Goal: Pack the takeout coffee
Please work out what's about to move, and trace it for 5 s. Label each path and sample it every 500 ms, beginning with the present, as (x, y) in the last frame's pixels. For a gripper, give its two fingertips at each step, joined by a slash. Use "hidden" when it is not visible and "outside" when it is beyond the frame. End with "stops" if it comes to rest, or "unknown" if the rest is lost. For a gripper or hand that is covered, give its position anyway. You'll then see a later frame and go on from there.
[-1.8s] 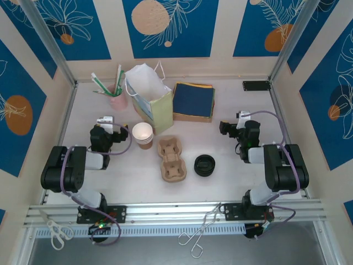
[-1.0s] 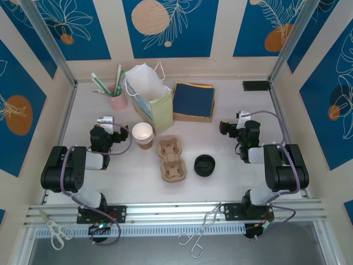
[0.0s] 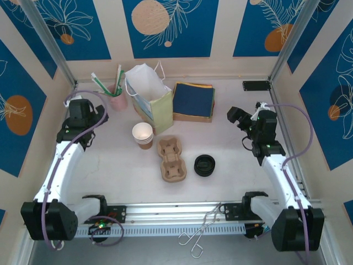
brown paper cup: (143, 134) (143, 134) (143, 134) (143, 134) (143, 134) (142, 133) (141, 131) (140, 130) (138, 126) (136, 120) (140, 135)
robot's left gripper: (79, 122)/(99, 112) (92, 135)/(110, 125) (114, 140)/(133, 134) (127, 134)/(136, 133) (132, 134)/(136, 134) (133, 134)/(135, 134) (133, 132)/(134, 132) (129, 129)/(129, 129) (126, 124)/(126, 124) (124, 119)/(124, 119) (128, 134)/(128, 134)
robot's right gripper: (232, 110)/(248, 118) (209, 126)/(224, 132) (183, 148)/(201, 144) (167, 158)/(186, 150) (167, 158)/(186, 150) (167, 158)/(187, 151) (167, 158)/(187, 151) (168, 157)/(188, 150) (168, 157)/(188, 151) (168, 157)/(188, 151) (173, 155)/(193, 149)

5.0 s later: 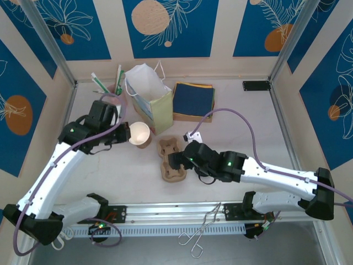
brown paper cup: (140, 135) (144, 154) (148, 166) stops
robot's left gripper: (128, 133)/(128, 133) (133, 159)/(133, 159) (140, 164)/(140, 164) (138, 164)/(142, 164) (128, 160)/(148, 159) (126, 156)/(146, 156) (121, 151)/(141, 152) stops
robot's right gripper: (173, 155)/(193, 149) (176, 155)/(197, 150) (177, 156)/(198, 151) (180, 158)/(200, 153) (197, 159)/(208, 158) (194, 159)/(203, 159) (193, 161)/(200, 161) (195, 163)/(201, 163) (196, 164)/(200, 164) (198, 163)/(199, 163) (198, 161)/(199, 161)

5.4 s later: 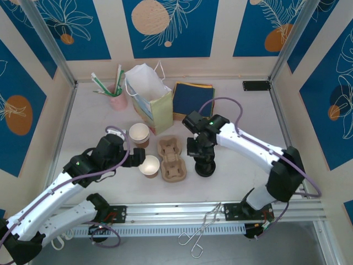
black plastic lid: (204, 155) (192, 142) (172, 123) (165, 120) (158, 117) (153, 115) (154, 114) stops
robot's left gripper: (121, 151)/(142, 152) (133, 146)/(151, 145) (143, 125)/(150, 116) (147, 118)/(146, 106) (150, 120)/(146, 105) (152, 120)/(147, 105) (153, 120)/(148, 106) (154, 121)/(149, 107) (154, 122)/(149, 107) (155, 121)/(151, 107) (156, 118)/(152, 103)
robot's right gripper: (195, 155)/(196, 155) (185, 141)/(185, 141) (169, 123)/(169, 123) (159, 121)/(159, 121) (154, 119)/(154, 119) (153, 117)/(153, 117) (154, 116)/(154, 116) stops

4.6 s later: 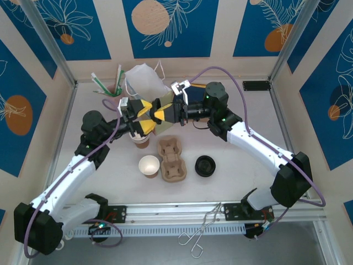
black plastic lid: (156, 112) (156, 112) (156, 112) (156, 112) (156, 112) (156, 112) (156, 113) (155, 114) (147, 125) (138, 142) (140, 152)
robot's left gripper: (156, 120)/(152, 106) (156, 118)/(152, 103) (157, 119)/(153, 104) (158, 118)/(154, 104) (158, 117)/(154, 105) (158, 117)/(154, 106) (158, 116)/(155, 105) (155, 119)/(155, 109) (143, 128)/(148, 120) (131, 143)/(141, 139) (131, 150)/(143, 150)
robot's right gripper: (155, 114)/(155, 114) (155, 114)/(155, 114) (155, 115)/(155, 114) (155, 115)/(155, 115) (155, 116)/(155, 115) (155, 116)/(155, 115) (156, 115)/(157, 112) (163, 113)/(166, 111) (169, 117)/(180, 112) (176, 131)/(190, 127) (177, 138)/(192, 134)

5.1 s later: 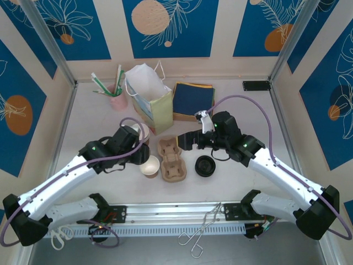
black plastic lid: (140, 154) (147, 161) (149, 164) (150, 165) stops
robot's left gripper: (133, 152)/(145, 153) (139, 156)/(151, 160) (141, 160)/(153, 164) (141, 161)/(154, 164) (142, 161)/(155, 165) (143, 161)/(156, 165) (143, 162)/(156, 166) (143, 162)/(157, 166) stops

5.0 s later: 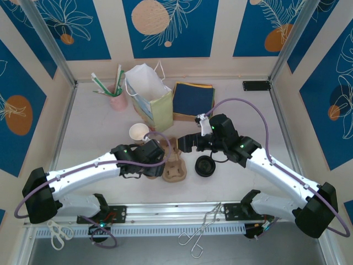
robot's left gripper: (143, 162)/(159, 167) (141, 159)/(160, 164) (131, 161)/(148, 162) (129, 163)/(143, 162) (130, 163)/(144, 163) (131, 163)/(144, 163) (134, 161)/(143, 160) stops
robot's right gripper: (178, 142)/(193, 138) (177, 143)/(192, 139) (164, 154)/(173, 152) (153, 158)/(161, 156) stops

